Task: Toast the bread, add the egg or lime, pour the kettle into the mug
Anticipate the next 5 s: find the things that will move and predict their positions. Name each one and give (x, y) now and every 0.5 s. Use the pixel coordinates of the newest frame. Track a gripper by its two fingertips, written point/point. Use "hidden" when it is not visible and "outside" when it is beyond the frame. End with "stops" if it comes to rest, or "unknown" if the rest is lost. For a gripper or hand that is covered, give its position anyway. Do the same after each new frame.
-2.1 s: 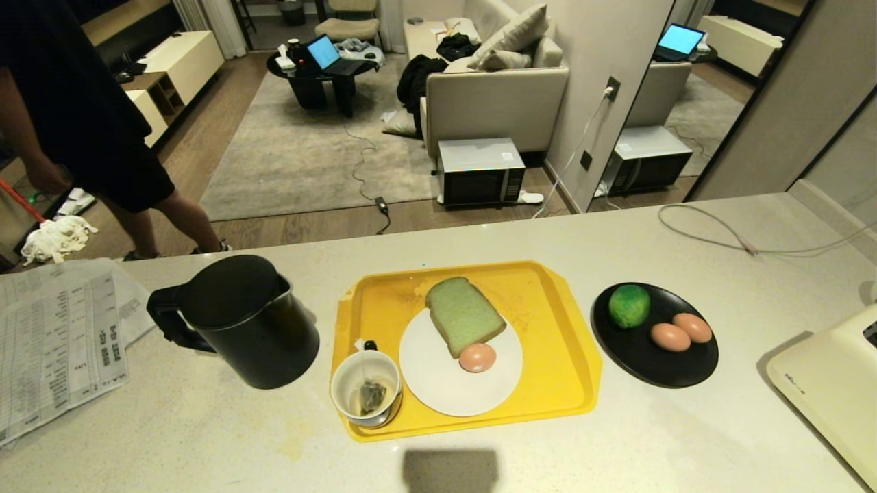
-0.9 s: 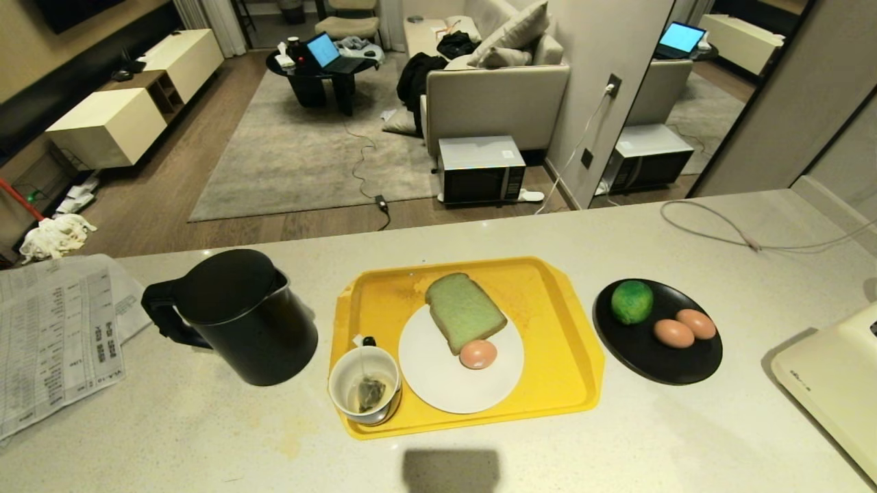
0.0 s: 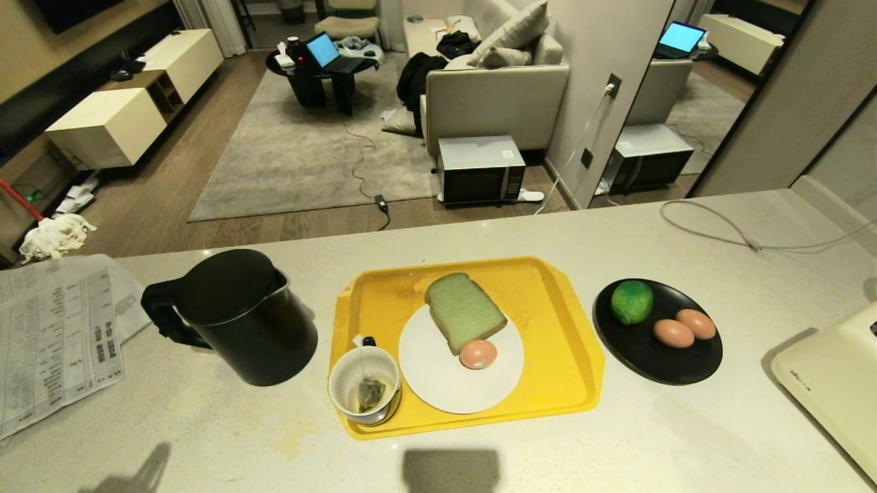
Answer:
robot's left gripper: outside outside outside outside outside outside outside outside (48, 389)/(50, 389) (68, 406)/(104, 409) (60, 391)/(124, 398)

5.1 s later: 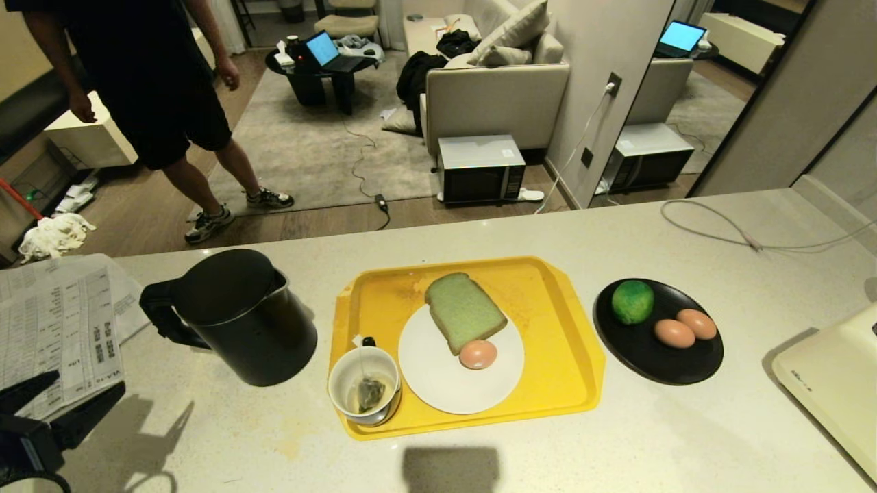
black electric kettle: (240, 315) (240, 315) (240, 315) (240, 315) (240, 315) (240, 315) (239, 313) (235, 309) (230, 303) (225, 296) (222, 292)
robot's left gripper: (60, 384)/(125, 391) (62, 371)/(131, 377) (52, 369)/(126, 371) (38, 373)/(119, 375) (31, 370)/(116, 374) (26, 367)/(112, 371) (25, 367)/(112, 372) (24, 367)/(112, 372) (23, 366)/(111, 371) (22, 364)/(111, 370) (41, 364)/(122, 370)

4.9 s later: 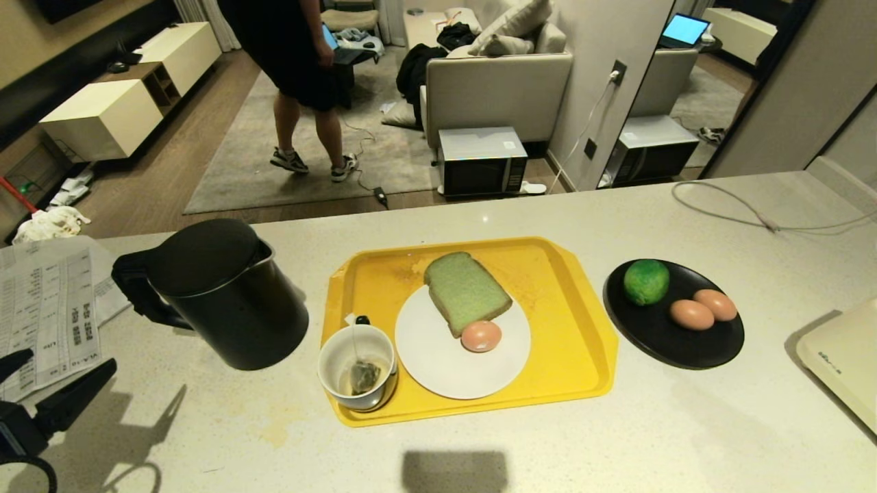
black electric kettle: (222, 292) (222, 292) (222, 292) (222, 292) (221, 289) (225, 288) (226, 288) (226, 288) (226, 288) (230, 285) (241, 282)
robot's left gripper: (33, 363)/(117, 369) (53, 341)/(128, 350) (103, 303)/(166, 319) (112, 292)/(173, 309) (113, 284)/(174, 301) (124, 282)/(182, 300) (116, 283)/(174, 303) (118, 278)/(171, 300) (122, 270)/(172, 291) (137, 264)/(184, 284) (147, 253)/(194, 279)

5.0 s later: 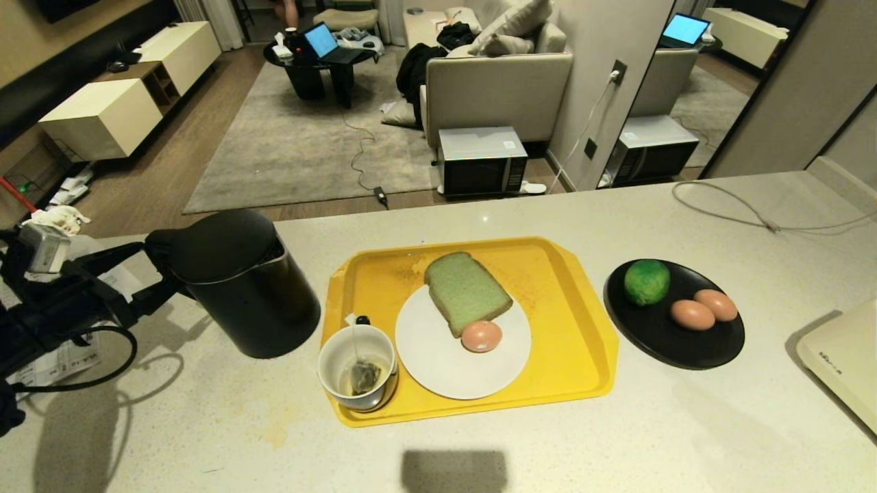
robot's left gripper: (147, 253)/(194, 279) (125, 261)/(176, 285) (121, 294)/(174, 318) (97, 292)/(160, 315) (113, 275)/(163, 295) (102, 265)/(153, 287) (103, 258)/(152, 277) (125, 253)/(171, 273) (143, 247)/(187, 267) (157, 247)/(199, 265) (168, 238)/(211, 255)

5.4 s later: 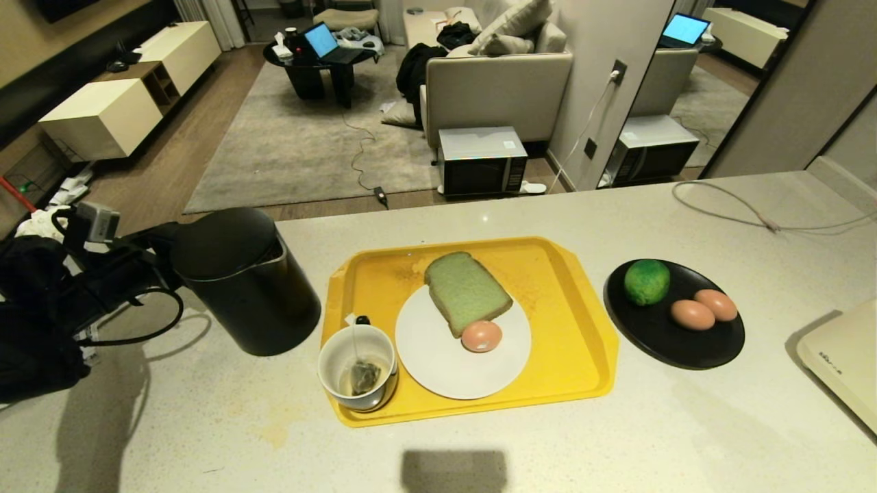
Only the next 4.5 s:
black electric kettle: (243, 279) (245, 277) (239, 276) (221, 278) (200, 274) (186, 243) (177, 229) (169, 216) (160, 203) (182, 217)
robot's left gripper: (179, 232)/(222, 248) (191, 228)/(233, 245) (203, 232)/(218, 238) (192, 240)/(204, 245) (167, 212)/(181, 217) (158, 174)/(172, 179) (131, 116)/(148, 122) (121, 121)/(140, 128) (121, 117)/(142, 130) (140, 124)/(160, 142)

